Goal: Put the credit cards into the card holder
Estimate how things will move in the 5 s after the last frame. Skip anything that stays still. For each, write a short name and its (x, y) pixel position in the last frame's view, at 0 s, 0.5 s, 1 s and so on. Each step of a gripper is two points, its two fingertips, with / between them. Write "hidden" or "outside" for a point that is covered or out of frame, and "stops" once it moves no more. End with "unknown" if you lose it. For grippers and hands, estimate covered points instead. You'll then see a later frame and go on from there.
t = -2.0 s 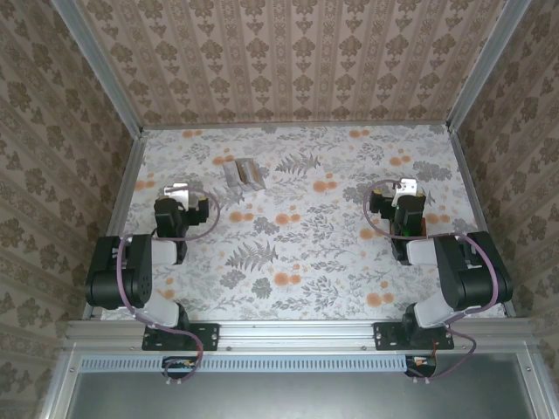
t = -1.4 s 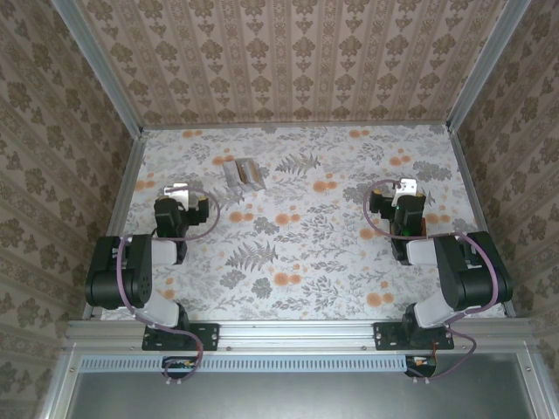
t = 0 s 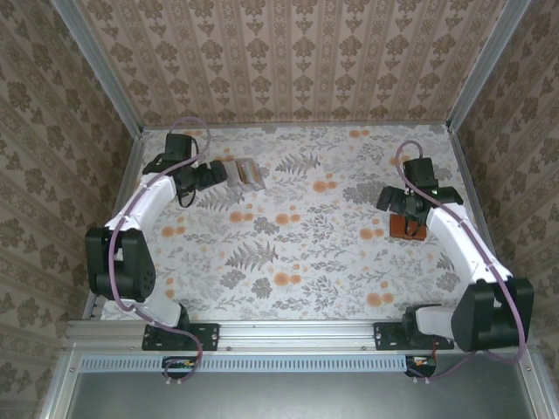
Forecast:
brown leather card holder: (408, 227) (408, 227) (408, 227) (386, 226) (331, 243) (305, 258) (291, 268) stops
clear plastic card stand: (244, 175) (244, 175) (244, 175) (244, 175) (244, 175) (244, 175) (244, 175) (244, 175) (252, 177) (280, 186) (294, 190)
black credit card: (242, 172) (242, 172) (242, 172) (242, 172) (242, 172) (242, 172) (242, 172) (242, 172) (250, 174) (277, 183) (293, 186)
robot's left gripper: (195, 186)/(221, 176) (199, 188)/(224, 178) (202, 193)/(226, 183) (198, 197)/(221, 184) (197, 214)/(221, 201) (202, 220)/(222, 208) (208, 186)/(219, 178) (214, 170)/(222, 164) (231, 175)/(231, 175) (268, 186)/(268, 186) (278, 186)/(284, 184)
robot's right gripper: (387, 203)/(417, 213) (418, 212)/(429, 241) (415, 214)/(417, 241) (398, 217)/(406, 236) (319, 233)/(337, 237) (293, 238)/(318, 236) (310, 234)/(335, 232) (316, 229)/(342, 228) (318, 228)/(344, 226) (321, 229)/(345, 228) (309, 261)/(330, 251)

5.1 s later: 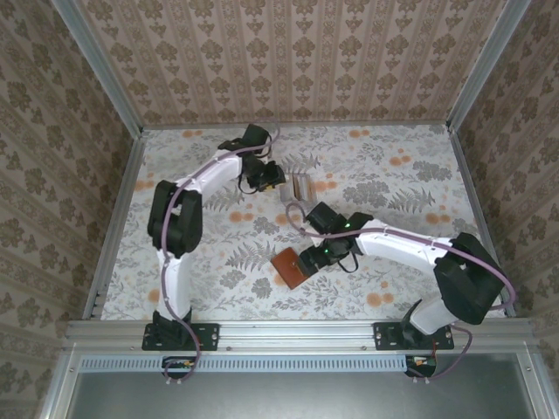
brown leather card holder: (291, 268) (287, 267) (281, 261) (290, 237) (288, 212) (282, 203) (281, 206) (280, 209) (279, 212) (277, 216) (285, 230)
robot's left gripper: (274, 187)/(282, 183) (228, 215)/(239, 208) (243, 236)/(252, 231) (259, 221)/(266, 216) (266, 204)/(274, 195) (270, 199)/(277, 189) (270, 192)/(271, 189) (266, 190)/(266, 190) (271, 203)/(271, 203) (270, 205)/(270, 205) (268, 211)/(269, 210)
robot's right gripper: (304, 268)/(325, 256) (294, 279)/(307, 271) (294, 269)/(294, 269) (301, 244)/(301, 244) (298, 221)/(298, 221) (286, 208)/(286, 208) (283, 208)/(283, 208) (295, 206)/(308, 213) (279, 210)/(293, 214) (283, 213)/(284, 213) (304, 227)/(304, 227)

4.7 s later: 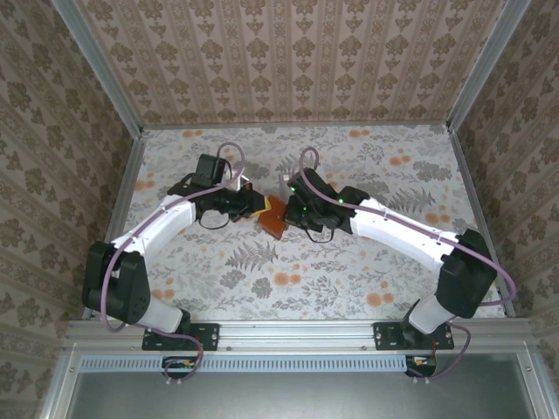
brown leather card holder: (276, 217) (291, 239) (293, 244) stops
robot's left gripper: (268, 208)/(269, 208) (268, 219)/(275, 215) (270, 234)/(280, 230) (271, 234)/(284, 227) (275, 236)/(288, 232) (277, 239)/(277, 239) (277, 241)/(277, 241) stops
robot's right gripper: (289, 217)/(290, 217) (306, 229)/(307, 229) (305, 234)/(306, 234) (305, 234)/(305, 234) (305, 234)/(305, 234) (309, 240)/(319, 243) (306, 249)/(313, 252) (305, 246)/(311, 249) (305, 245)/(313, 250) (300, 244)/(305, 247) (300, 242)/(306, 245)

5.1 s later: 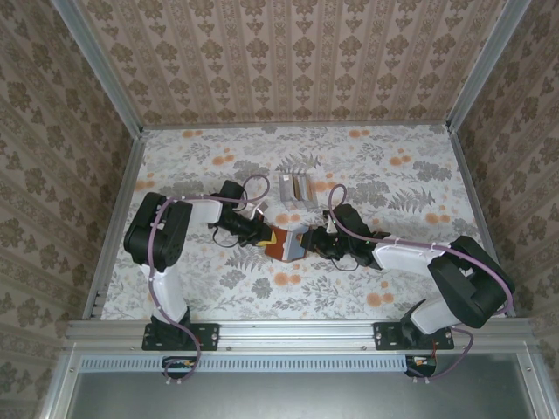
robot's left gripper: (274, 242)/(274, 242) (274, 243)/(274, 243) (274, 243)/(274, 243) (274, 243)/(274, 243) (274, 244)/(275, 243) (273, 243)/(279, 240) (272, 243)/(279, 237) (259, 243)/(267, 237) (260, 246)/(269, 241) (265, 250)/(270, 248) (265, 249)/(266, 249)
robot's right gripper: (301, 243)/(307, 246) (302, 244)/(305, 246) (301, 249)/(305, 251) (298, 250)/(305, 253) (291, 248)/(301, 252) (284, 246)/(298, 250) (280, 245)/(297, 250) (276, 242)/(292, 247) (274, 237)/(288, 244) (274, 236)/(287, 243) (292, 242)/(308, 249)

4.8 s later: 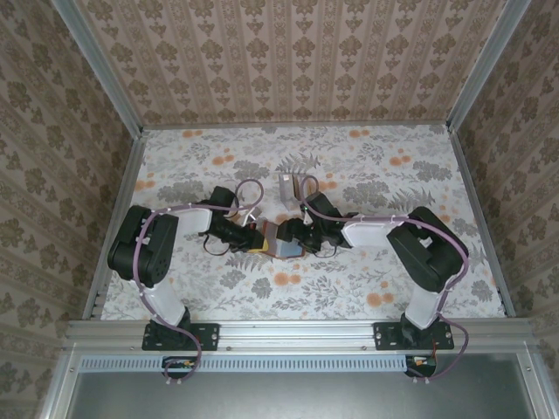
clear plastic card stand: (297, 190) (297, 190) (297, 190) (297, 190) (297, 190) (297, 190) (297, 190) (301, 190) (305, 189) (311, 187) (313, 187)
black credit card: (296, 187) (296, 187) (296, 187) (296, 187) (296, 187) (296, 187) (297, 187) (301, 186) (304, 185) (311, 184) (313, 184)
robot's left gripper: (266, 249)/(266, 249) (264, 249)/(267, 248) (259, 244)/(269, 240) (254, 239)/(264, 234) (259, 222)/(277, 218) (265, 237)/(278, 234) (269, 234)/(271, 233) stops
robot's right gripper: (279, 237)/(294, 244) (310, 245)/(329, 252) (302, 217)/(320, 221) (290, 191)/(308, 191) (287, 185)/(305, 184) (296, 186)/(314, 185) (292, 184)/(312, 183) (287, 181)/(307, 181) (296, 187)/(315, 186) (309, 180)/(327, 180) (315, 180)/(332, 180)

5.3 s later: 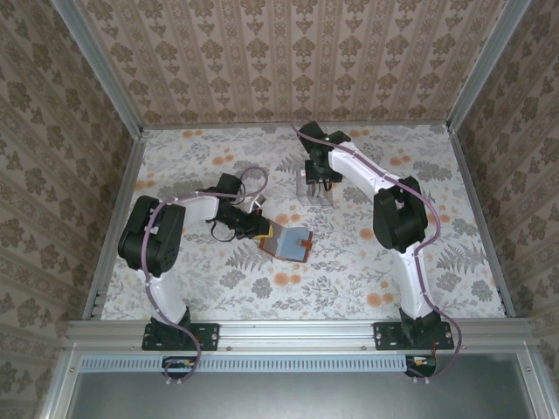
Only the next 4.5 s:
black credit card: (314, 184) (314, 184) (316, 184) (322, 184) (322, 187) (318, 197) (314, 206) (308, 217) (300, 229) (292, 242)
robot's right gripper: (316, 179)/(332, 178) (315, 180)/(332, 179) (316, 184)/(334, 182) (322, 182)/(338, 179) (327, 180)/(334, 179) (326, 178)/(327, 178) (321, 176)/(321, 176) (304, 236)/(304, 236) (297, 241)/(298, 241) (296, 243)/(296, 243)

